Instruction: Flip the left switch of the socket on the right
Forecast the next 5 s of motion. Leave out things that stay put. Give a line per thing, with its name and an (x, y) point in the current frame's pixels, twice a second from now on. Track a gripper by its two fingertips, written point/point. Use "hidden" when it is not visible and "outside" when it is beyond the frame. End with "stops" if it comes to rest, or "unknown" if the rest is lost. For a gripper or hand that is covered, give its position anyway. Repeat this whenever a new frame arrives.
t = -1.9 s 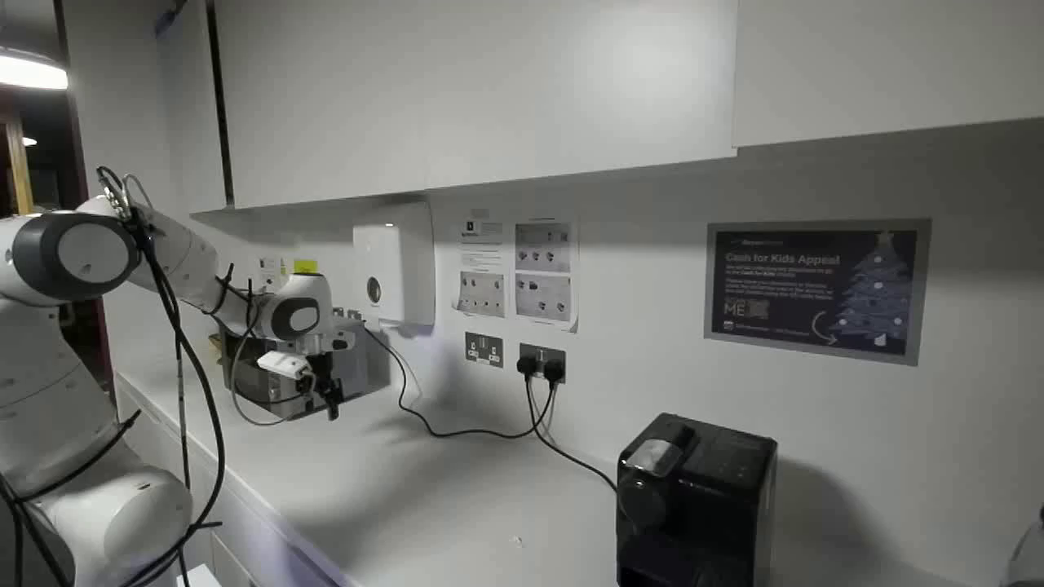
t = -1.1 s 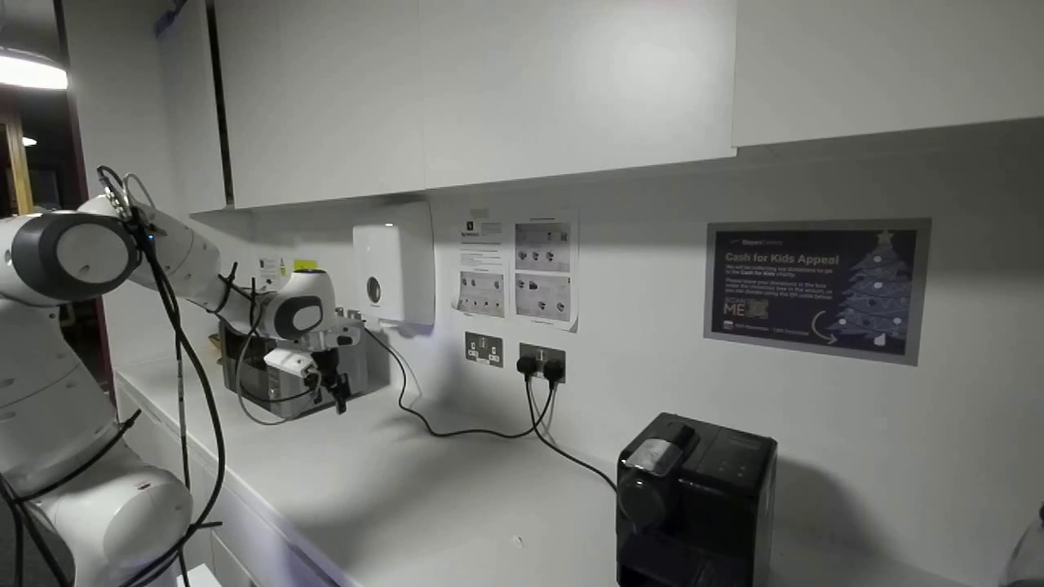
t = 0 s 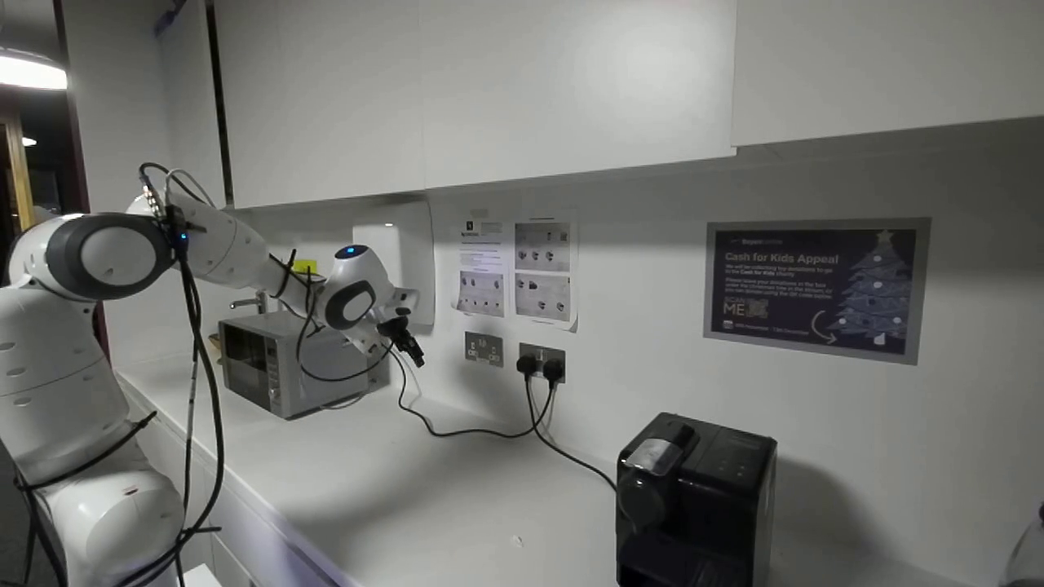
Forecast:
gripper: (422, 364)/(405, 350) (453, 357)/(435, 345) (478, 356)/(458, 347) (491, 362)/(476, 358) (497, 358)/(494, 358) (503, 357)/(503, 357) (504, 357)/(503, 357) (504, 357)/(503, 357) (508, 364)/(508, 364) (516, 362)/(516, 362) (523, 354)/(523, 354)

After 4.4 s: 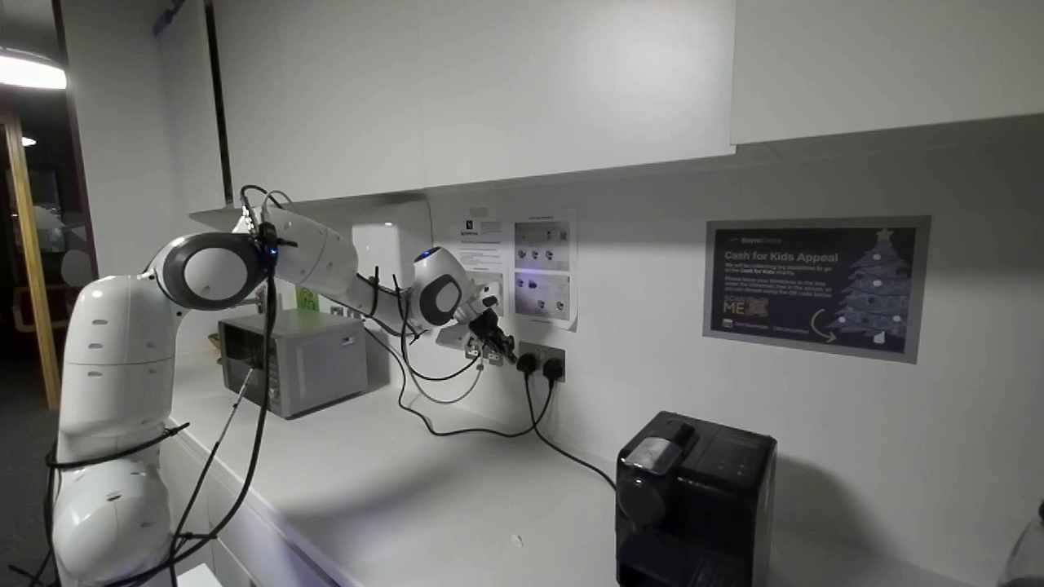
gripper: (515, 363)/(515, 363) (521, 357)/(521, 356) (530, 352)/(529, 352) (533, 359)/(532, 359) (535, 358)/(535, 358) (536, 357)/(535, 357) (536, 355)/(535, 355) (536, 355)/(536, 355) (536, 354)/(536, 354) stops

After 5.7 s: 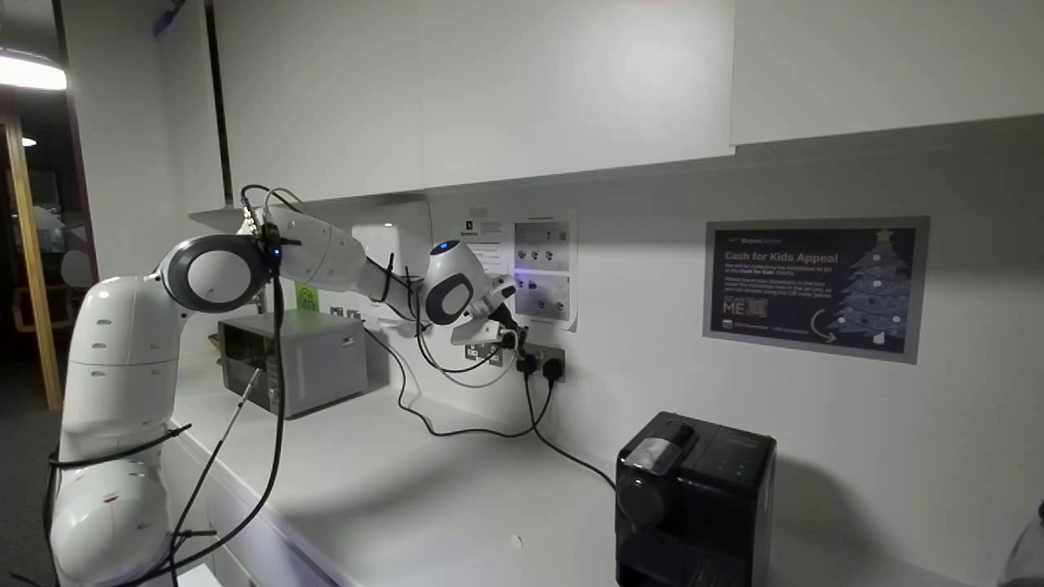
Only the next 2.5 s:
gripper: (524, 358)/(523, 358) (502, 359)/(502, 359) (491, 360)/(491, 360) (481, 365)/(481, 365) (472, 371)/(472, 371) (464, 379)/(463, 379)

